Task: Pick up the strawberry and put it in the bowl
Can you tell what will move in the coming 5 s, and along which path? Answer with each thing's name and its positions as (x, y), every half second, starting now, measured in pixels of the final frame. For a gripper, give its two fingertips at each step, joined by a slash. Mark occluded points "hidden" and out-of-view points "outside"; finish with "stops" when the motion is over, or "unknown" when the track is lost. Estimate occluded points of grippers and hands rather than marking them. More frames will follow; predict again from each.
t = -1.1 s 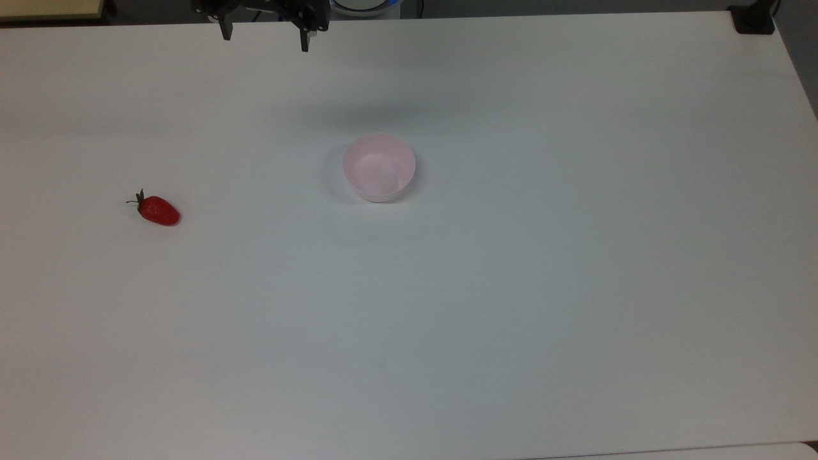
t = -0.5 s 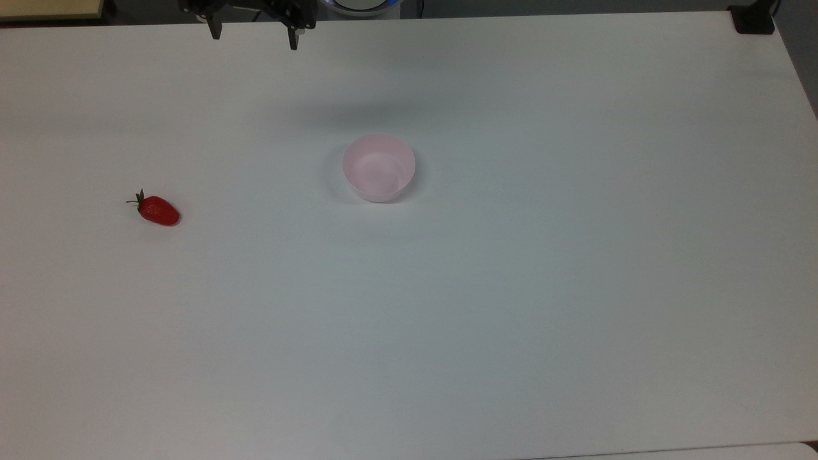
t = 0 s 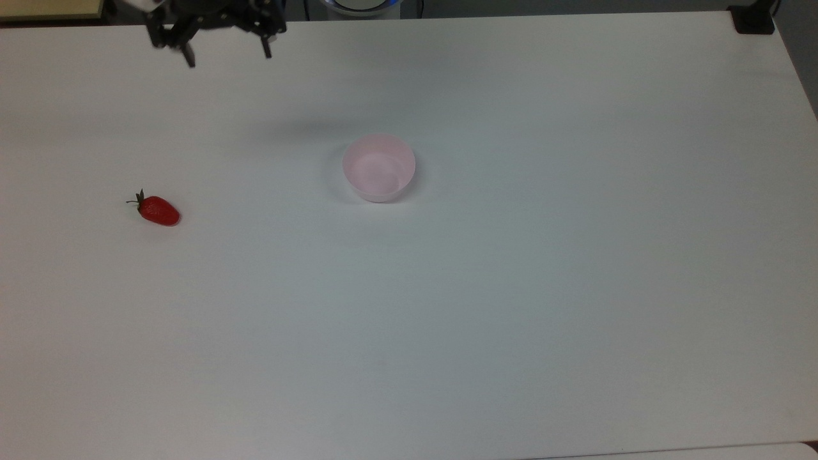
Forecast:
red strawberry: (157, 211) (157, 211) (157, 211) (157, 211) (157, 211) (159, 211) (160, 212) (161, 210) (191, 199) (257, 177) (357, 145)
gripper: (196, 62)/(265, 56) (166, 142)/(227, 119) (140, 205)/(191, 174) (127, 217)/(168, 190) (132, 217)/(161, 195) (132, 219)/(165, 195) (140, 231)/(181, 210) (150, 230)/(175, 217) (155, 216)/(176, 206) (249, 196)/(268, 183) (363, 163)/(381, 146)

